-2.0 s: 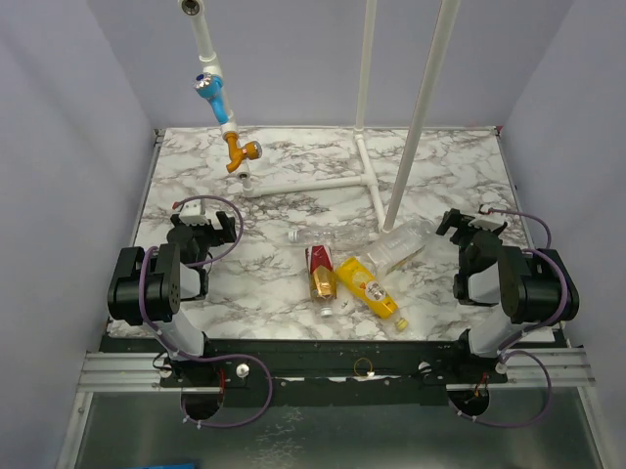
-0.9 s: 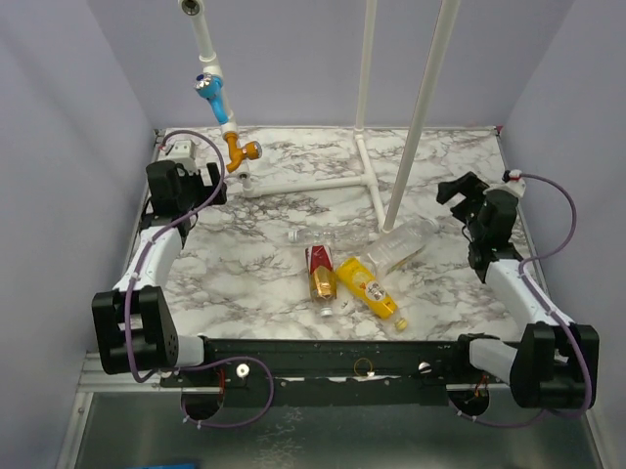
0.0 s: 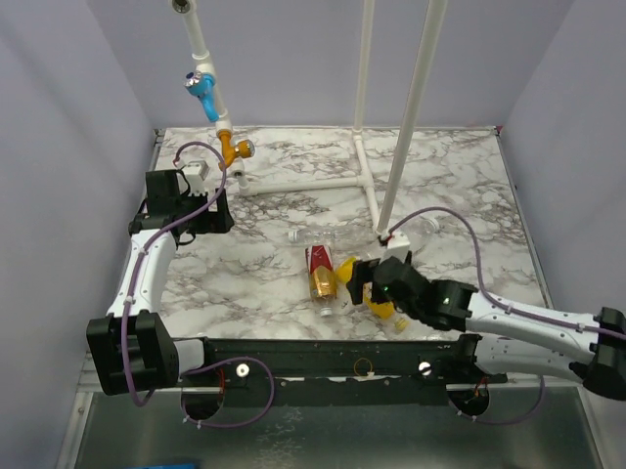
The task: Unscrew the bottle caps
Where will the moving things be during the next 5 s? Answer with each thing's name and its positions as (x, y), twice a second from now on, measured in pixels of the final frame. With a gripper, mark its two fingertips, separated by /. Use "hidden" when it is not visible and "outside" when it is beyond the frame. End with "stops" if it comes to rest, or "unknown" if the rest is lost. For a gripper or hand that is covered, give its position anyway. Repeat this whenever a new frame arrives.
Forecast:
amber drink bottle with red label: (321, 278) (321, 278) (321, 278) (312, 269) (290, 247) (283, 237) (276, 235) (270, 238) (265, 241) (256, 216) (250, 203)
white bottle cap: (326, 312) hidden (326, 312) (323, 303) (316, 281) (317, 269) (313, 264) (307, 263) (301, 263) hidden (287, 178)
robot's left gripper: (202, 220)/(233, 221) (207, 217)/(237, 226) (210, 218)/(239, 230) (216, 220)/(243, 233) (220, 206)/(243, 241) (239, 223)/(245, 260) (250, 222)/(250, 250) (256, 219)/(253, 245) (258, 221)/(254, 239) (243, 202)/(249, 226) (239, 191)/(254, 216)
robot's right gripper: (348, 283)/(381, 277) (313, 295)/(345, 279) (301, 275)/(331, 260) (303, 282)/(326, 269) (282, 251)/(298, 239) (271, 236)/(281, 222) (265, 244)/(275, 231) (251, 251)/(261, 236) (247, 251)/(260, 230) (272, 214)/(298, 187) (266, 194)/(290, 174)

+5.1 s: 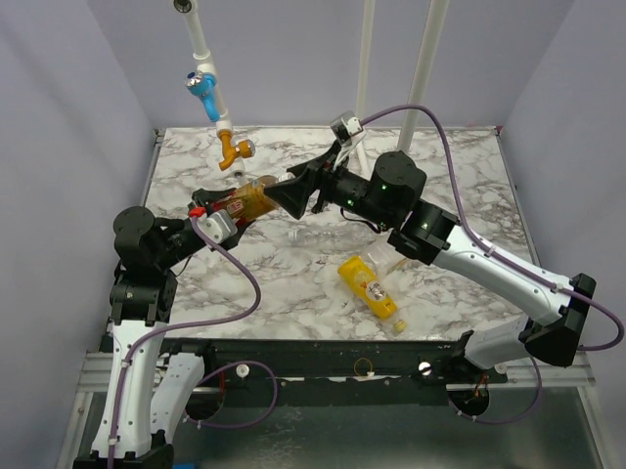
amber drink bottle with red label: (248, 201) (246, 203) (246, 210) (243, 215) (243, 207) (246, 203) (248, 204) (253, 212) (258, 223) (250, 202) (246, 196)
robot's left gripper: (240, 191)/(255, 216) (239, 185)/(264, 222) (250, 189)/(270, 223) (259, 201)/(268, 216) (254, 186)/(266, 201) (255, 181)/(267, 195) (256, 183)/(269, 196) (267, 188)/(276, 202) (276, 203)/(279, 220) (260, 177)/(272, 193) (252, 171)/(266, 186)
robot's right gripper: (265, 188)/(285, 171) (263, 178)/(271, 171) (256, 190)/(263, 182) (252, 191)/(260, 183) (253, 169)/(268, 161) (253, 159)/(264, 153) (250, 157)/(258, 153) (252, 166)/(258, 158) (259, 195)/(261, 169) (246, 143)/(271, 124) (241, 153)/(253, 144)

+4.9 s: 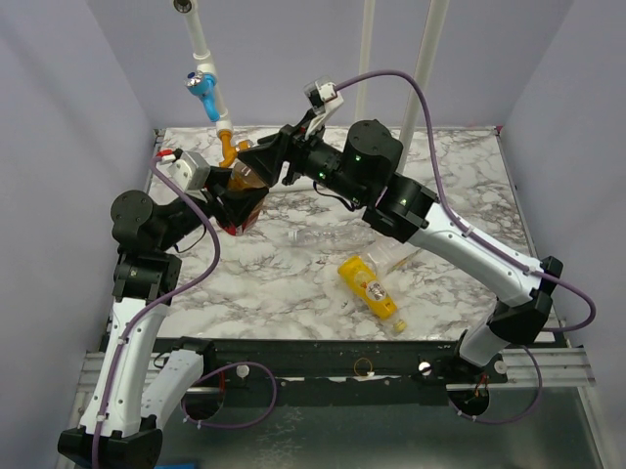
amber drink bottle with red label: (246, 195) (248, 200) (258, 232) (256, 220) (247, 208) (247, 205) (252, 212) (259, 234) (260, 225) (252, 209) (249, 204)
white bottle cap: hidden hidden (276, 193) hidden hidden hidden (269, 169) (279, 195) (279, 180) hidden hidden
robot's left gripper: (252, 171)/(266, 186) (259, 178)/(271, 193) (277, 214)/(279, 233) (273, 201)/(279, 218) (256, 183)/(269, 199) (253, 182)/(267, 196) (256, 184)/(269, 198) (278, 214)/(280, 233) (280, 211)/(281, 228) (261, 182)/(273, 197) (258, 182)/(271, 196)
robot's right gripper: (238, 154)/(256, 143) (246, 158)/(255, 152) (261, 207)/(260, 192) (251, 181)/(269, 144) (245, 167)/(267, 150) (247, 165)/(260, 156) (250, 165)/(258, 159) (267, 208)/(266, 193) (262, 211)/(266, 169) (247, 151)/(269, 132) (246, 154)/(254, 149)

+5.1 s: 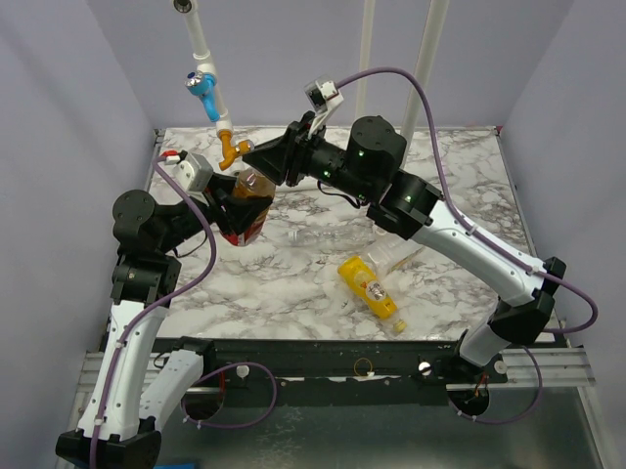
amber drink bottle with red label: (248, 204) (260, 230) (258, 243) (255, 216) (249, 206) (249, 206) (249, 207) (250, 209) (251, 209) (254, 222) (259, 244)
robot's left gripper: (258, 182)/(271, 197) (278, 208)/(281, 226) (280, 227)/(279, 245) (266, 191)/(275, 208) (258, 183)/(271, 200) (259, 184)/(271, 201) (259, 185)/(272, 201) (260, 186)/(272, 201) (260, 186)/(272, 201) (266, 192)/(276, 207) (279, 226)/(279, 246)
robot's right gripper: (246, 155)/(254, 149) (259, 191)/(260, 178) (267, 227)/(262, 191) (261, 158)/(282, 132) (250, 162)/(267, 146) (249, 162)/(261, 152) (251, 160)/(259, 154) (251, 170)/(263, 161) (256, 165)/(269, 154) (260, 167)/(265, 160) (277, 213)/(276, 201)

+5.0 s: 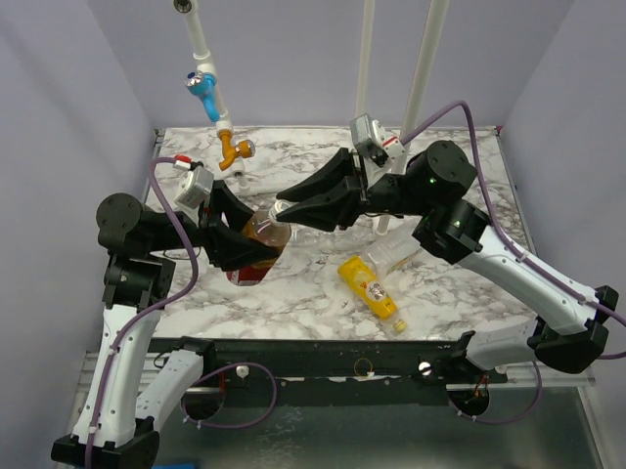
amber drink bottle with red label: (259, 244) (257, 227) (254, 216) (257, 222) (261, 241) (258, 236) (259, 231) stops
white bottle cap: (282, 209) (280, 195) hidden (277, 175) (304, 195) (338, 191) hidden hidden hidden hidden hidden
robot's left gripper: (279, 227)/(279, 247) (274, 205)/(279, 223) (265, 189)/(275, 206) (274, 201)/(280, 218) (282, 227)/(282, 243) (271, 215)/(278, 234) (272, 211)/(280, 227) stops
robot's right gripper: (277, 213)/(276, 201) (264, 177)/(281, 142) (256, 172)/(268, 156) (266, 185)/(270, 174) (292, 206)/(292, 190) (342, 203)/(349, 193) (385, 248)/(395, 249) (416, 248)/(425, 253) (443, 253)/(449, 260) (440, 259)/(447, 267) (433, 241)/(452, 261)

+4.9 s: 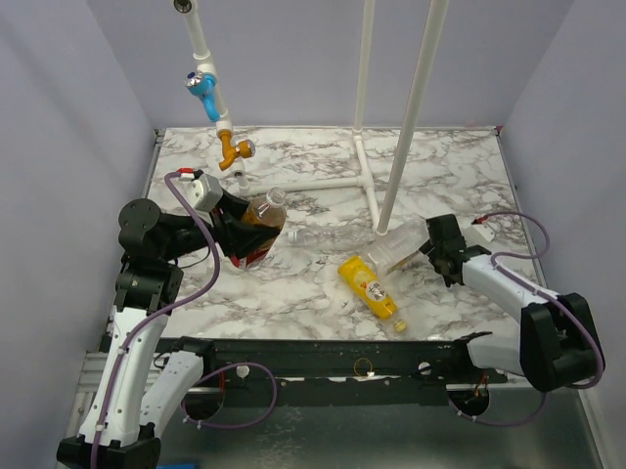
amber drink bottle with red label: (259, 230) (259, 230) (260, 229) (260, 228) (260, 230) (259, 232) (266, 226) (270, 236) (262, 253) stops
robot's left gripper: (270, 210)/(279, 227) (271, 210)/(279, 226) (273, 210)/(281, 225) (274, 210)/(282, 223) (275, 212)/(282, 225) (275, 213)/(282, 227) (259, 213)/(279, 242) (206, 180)/(244, 191) (201, 189)/(239, 193) stops
robot's right gripper: (433, 248)/(452, 268) (404, 204)/(425, 210) (380, 220)/(390, 205) (317, 213)/(321, 189) (276, 203)/(280, 179) (265, 198)/(266, 191) (264, 205)/(267, 196) (267, 210)/(272, 203) (246, 239)/(251, 230) (243, 250)/(256, 227) (247, 237)/(265, 205)

